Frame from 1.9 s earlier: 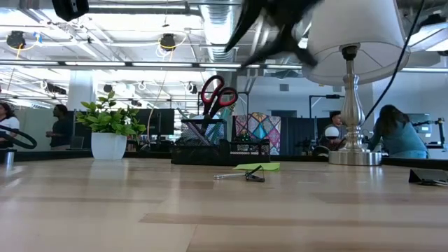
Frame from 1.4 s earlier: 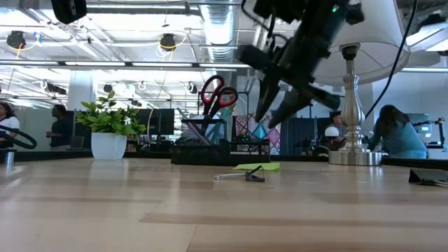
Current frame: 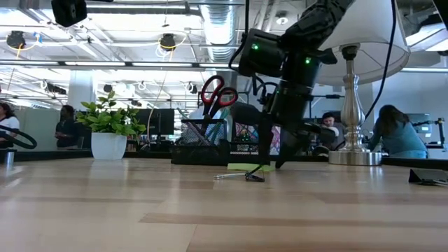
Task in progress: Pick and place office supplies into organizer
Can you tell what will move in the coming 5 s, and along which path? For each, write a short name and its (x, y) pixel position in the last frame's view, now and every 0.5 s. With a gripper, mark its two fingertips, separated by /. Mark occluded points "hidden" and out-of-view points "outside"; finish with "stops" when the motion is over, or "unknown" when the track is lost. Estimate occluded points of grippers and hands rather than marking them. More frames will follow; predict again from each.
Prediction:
green sticky note: (251, 167) (232, 167) (232, 167) (216, 168) (200, 169) (192, 168) (192, 168) (192, 168) (180, 167) (172, 168) (163, 169)
black mesh desk organizer: (218, 147) (218, 147) (218, 147) (218, 147) (218, 147) (218, 147) (218, 147) (218, 147) (217, 147) (211, 148) (205, 148)
robot's left gripper: (113, 0)/outside outside outside (108, 2)/outside (108, 3)/outside (107, 2)/outside (106, 5)/outside (106, 5)/outside (102, 17)/(102, 5) stops
robot's right gripper: (264, 175)/(278, 178) (245, 161)/(259, 165) (242, 163)/(256, 167) (229, 177)/(241, 180) (220, 168)/(220, 168) (206, 132)/(206, 132) (169, 109)/(177, 116) (190, 145)/(198, 147) (184, 187)/(193, 187) (176, 194)/(177, 194) (171, 150)/(174, 151)

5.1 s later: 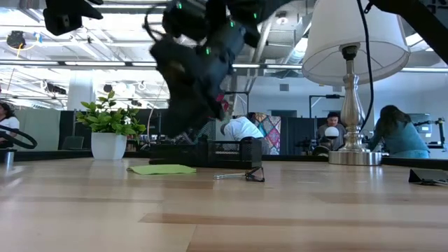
green sticky note: (162, 169) (162, 169) (160, 169) (157, 169) (159, 165) (199, 134) (217, 128) (227, 130) (231, 153) (232, 157) (232, 157)
robot's left gripper: (102, 18)/(102, 6) (101, 17)/(100, 5) (103, 18)/(102, 7) (102, 20)/(101, 8) (101, 20)/(101, 9) (101, 20)/(100, 8) (99, 19)/(98, 7) (99, 18)/(97, 6) (99, 19)/(98, 7) (48, 38)/(45, 23) outside
robot's right gripper: (165, 135)/(169, 138) (155, 123)/(160, 127) (151, 139)/(158, 144) (150, 184)/(158, 182) (158, 195)/(162, 194) (188, 142)/(189, 142) (231, 130)/(232, 130) (223, 130)/(231, 131) (238, 131)/(253, 131) (223, 58)/(239, 68) (210, 12)/(225, 26)

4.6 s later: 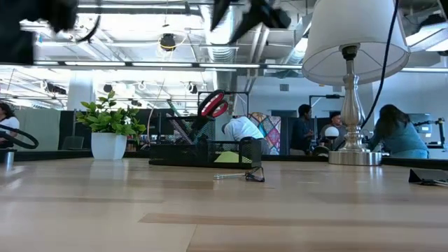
robot's left gripper: (6, 53)/(4, 37) outside outside outside outside outside outside outside outside outside outside
robot's right gripper: (213, 36)/(230, 48) (209, 11)/(223, 25) (207, 4)/(220, 18) (207, 2)/(220, 16) (207, 6)/(219, 19) (206, 10)/(218, 22) (207, 1)/(219, 14) outside/(220, 12) outside/(216, 9) outside/(213, 6) outside/(213, 6)

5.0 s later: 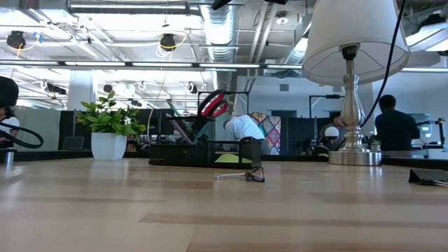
robot's right gripper: outside/(213, 6) outside/(213, 7) outside/(213, 7) outside/(213, 7) outside/(213, 7) outside/(212, 6) outside/(212, 6) outside/(207, 2) outside stops

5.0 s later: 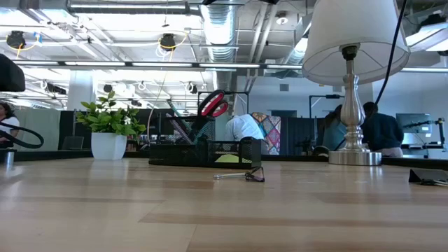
pink sticky note: hidden hidden hidden hidden hidden hidden hidden hidden (118, 141) (160, 127) (179, 132)
robot's left gripper: outside outside outside outside outside outside outside outside (87, 149)/(83, 149) (171, 122)/(171, 123) (179, 124)/(179, 125)
robot's right gripper: outside/(203, 2) outside outside outside outside outside outside outside (216, 2)/(228, 14) outside outside

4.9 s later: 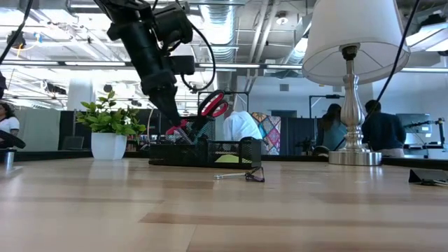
pink sticky note: (176, 127) (188, 155) stops
black binder clip: (245, 175) (245, 175) (245, 175) (245, 175) (245, 175) (245, 175) (245, 175) (245, 175) (245, 175) (239, 173) (206, 125)
robot's left gripper: (178, 124)/(179, 125) (179, 124)/(179, 125) (173, 118)/(174, 112) (182, 62)/(171, 42) (240, 113)/(232, 98) (255, 144)/(251, 137) (254, 155)/(250, 151) (259, 173)/(259, 172) (253, 176)/(254, 178) (248, 175)/(249, 176) (210, 121)/(214, 121)

